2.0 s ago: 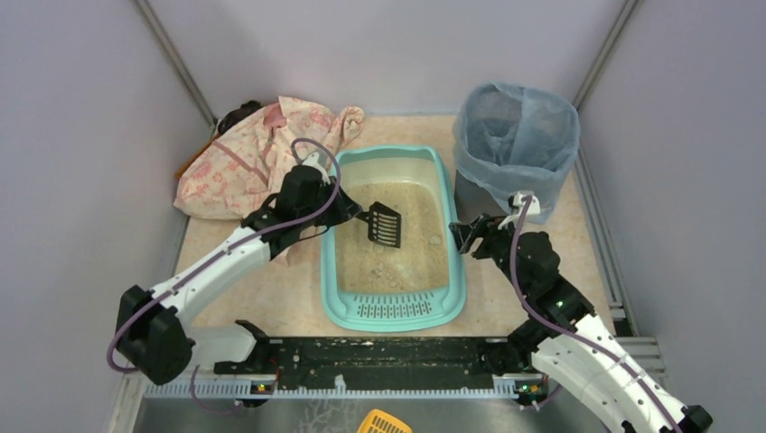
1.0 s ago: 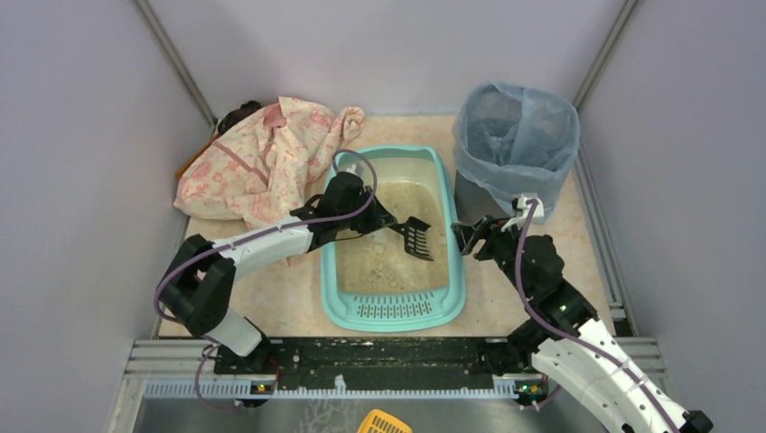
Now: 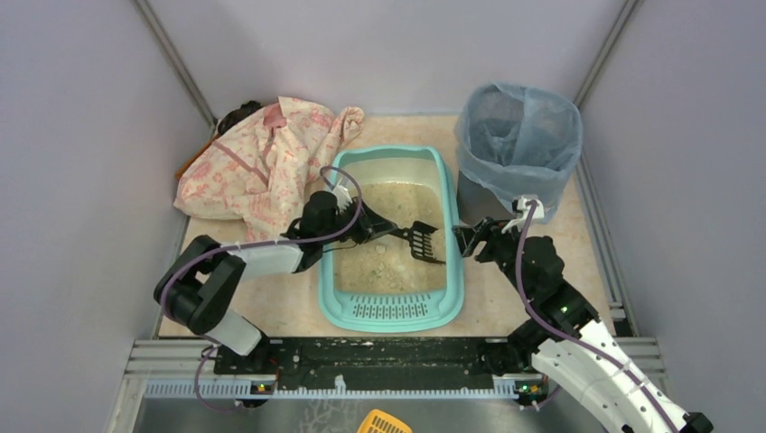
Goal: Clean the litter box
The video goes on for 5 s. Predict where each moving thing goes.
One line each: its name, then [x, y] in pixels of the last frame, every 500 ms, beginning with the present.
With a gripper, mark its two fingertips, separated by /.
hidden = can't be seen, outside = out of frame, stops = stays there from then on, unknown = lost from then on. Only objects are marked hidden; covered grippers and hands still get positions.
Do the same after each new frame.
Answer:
black slotted litter scoop: [418, 239] [417, 240] [416, 242] [410, 230] [376, 206] [373, 210] [367, 216] [377, 212] [394, 164] [434, 101] [469, 94]
small beige litter clump: [437, 242] [436, 243] [434, 245] [424, 236] [390, 215] [389, 218] [381, 223] [393, 219] [411, 172] [448, 114] [481, 111]
robot's left gripper: [395, 227]/[396, 226] [390, 232]/[392, 231] [390, 226]/[391, 224] [377, 216]/[378, 215] [341, 200]/[341, 199] [340, 214]/[340, 212] [329, 212]/[330, 210] [343, 219]/[343, 218] [350, 149]/[350, 147] [393, 89]/[393, 87] [436, 89]/[436, 88]
robot's right gripper: [455, 226]/[476, 224] [455, 226]/[477, 224] [455, 228]/[477, 226] [455, 229]/[476, 228] [454, 229]/[476, 228] [452, 229]/[473, 227] [452, 230]/[473, 229] [451, 230]/[472, 229] [455, 231]/[476, 229] [459, 234]/[480, 233] [466, 239]/[488, 238]

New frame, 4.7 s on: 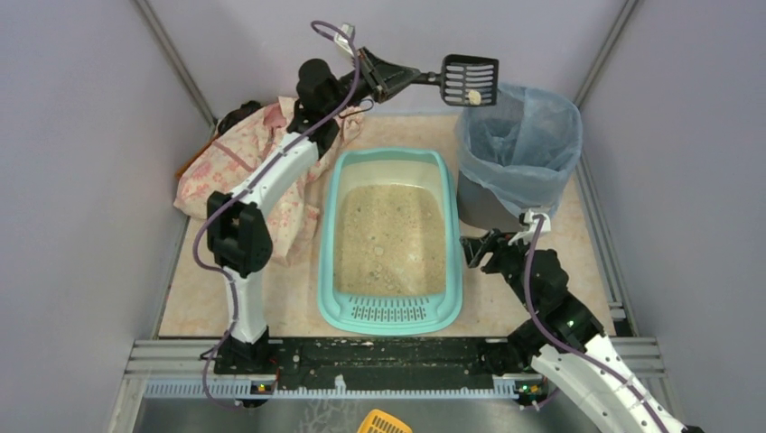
black slotted litter scoop: [460, 80] [477, 107] [490, 126] [495, 94] [419, 135] [387, 167] [372, 193] [373, 216] [378, 213] [367, 227] [361, 242]
small beige litter clump: [473, 97] [488, 123] hidden hidden hidden hidden hidden hidden hidden hidden hidden
robot's left gripper: [418, 73]/[419, 72] [439, 98]/[439, 99] [452, 118]/[453, 121] [452, 89]/[453, 92] [378, 136]/[379, 139] [353, 180]/[355, 181] [351, 185]/[353, 186] [355, 201]/[357, 200] [364, 194]/[367, 194] [358, 204]/[361, 203] [355, 221]/[358, 221]
robot's right gripper: [462, 237]/[484, 236] [466, 240]/[488, 239] [464, 241]/[486, 240] [463, 243]/[484, 242] [448, 248]/[469, 242] [429, 240]/[448, 229] [405, 208]/[425, 198] [423, 216]/[442, 205] [455, 241]/[476, 230] [449, 239]/[472, 228] [449, 240]/[472, 230]

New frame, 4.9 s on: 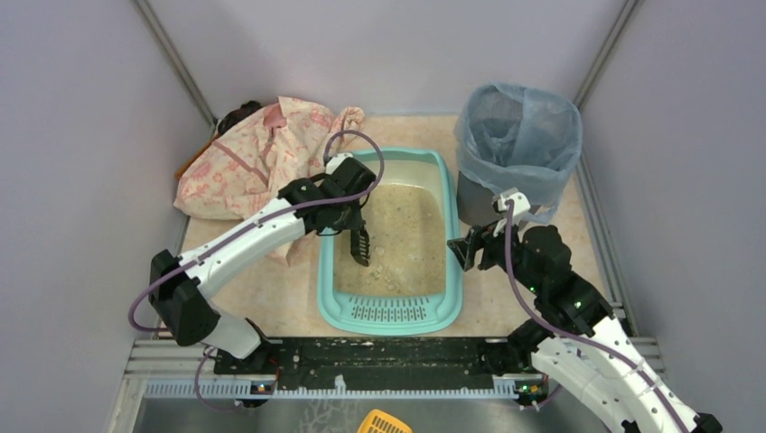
black slotted litter scoop: [359, 243] [371, 238] [402, 238] [411, 241] [410, 252] [407, 255] [408, 235] [381, 210] [379, 206] stops
small beige litter clump: [378, 250] [384, 250] [417, 249] [427, 251] [423, 261] [418, 265] [420, 246] [394, 217] [396, 213] stops
robot's left gripper: [353, 221]/[356, 221] [365, 218]/[367, 218] [389, 219]/[391, 218] [397, 223]/[399, 222] [390, 230]/[392, 229] [386, 231]/[388, 230] [386, 211]/[387, 210] [351, 190]/[352, 189] stops

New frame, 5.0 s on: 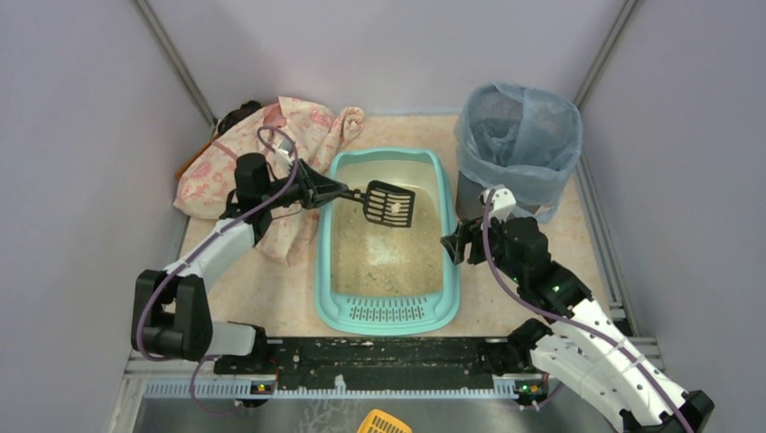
black slotted litter scoop: [381, 202] [373, 200] [381, 155] [439, 94] [475, 99] [490, 103] [496, 94] [425, 110] [387, 178] [371, 222] [360, 248]
small beige litter clump: [396, 207] [385, 209] [395, 162] [453, 112] [486, 118] [496, 123] hidden hidden hidden hidden hidden
robot's left gripper: [348, 190]/[348, 188] [339, 188]/[340, 187] [343, 149]/[344, 147] [399, 81]/[400, 80] [439, 83]/[440, 83] [465, 107]/[467, 109] [472, 99]/[473, 103] [377, 95]/[379, 98] [361, 180]/[364, 181] [356, 206]/[358, 207] [354, 225]/[356, 226]

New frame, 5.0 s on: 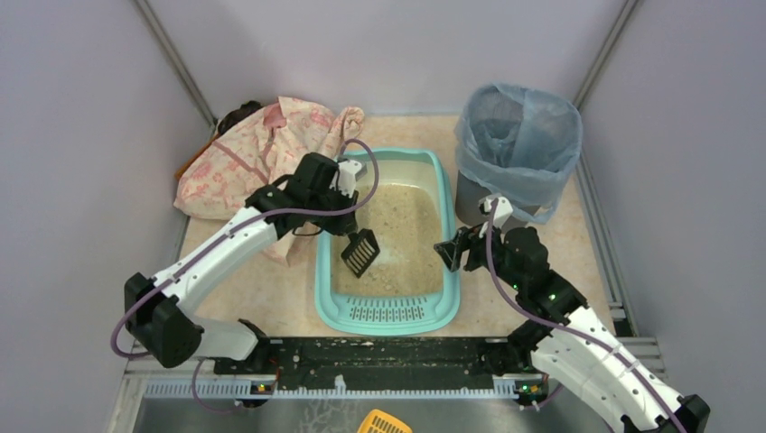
black slotted litter scoop: [359, 250] [373, 268] [389, 284] [401, 280] [404, 258] [389, 233] [381, 218] [377, 210] [358, 198] [349, 190] [364, 203]
robot's left gripper: [354, 227]/[356, 228] [366, 243]/[369, 244] [381, 264]/[382, 265] [392, 262]/[394, 262] [390, 224]/[391, 224] [368, 203]/[369, 203] [358, 196]/[360, 196] [351, 189]/[353, 188] [330, 182]/[333, 181] [328, 171]/[330, 170] [350, 183]/[352, 183]

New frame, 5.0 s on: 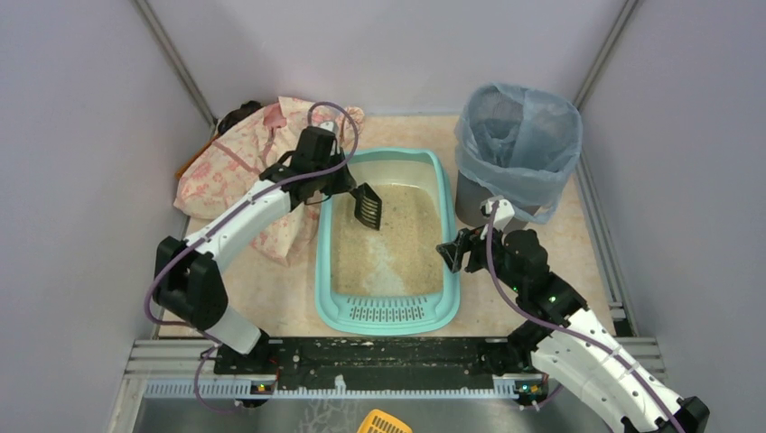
black slotted litter scoop: [365, 205] [377, 209] [395, 221] [406, 228] [410, 228] [406, 232] [401, 222] [376, 207] [379, 213] [385, 212] [390, 215]
robot's left gripper: [350, 183]/[352, 183] [364, 190]/[366, 189] [380, 202]/[382, 201] [391, 209]/[392, 209] [391, 208]/[392, 207] [383, 211]/[385, 210] [376, 199]/[377, 198] [343, 190]/[345, 189] [348, 199]/[348, 198] [350, 196]/[350, 194] [355, 196]/[355, 195]

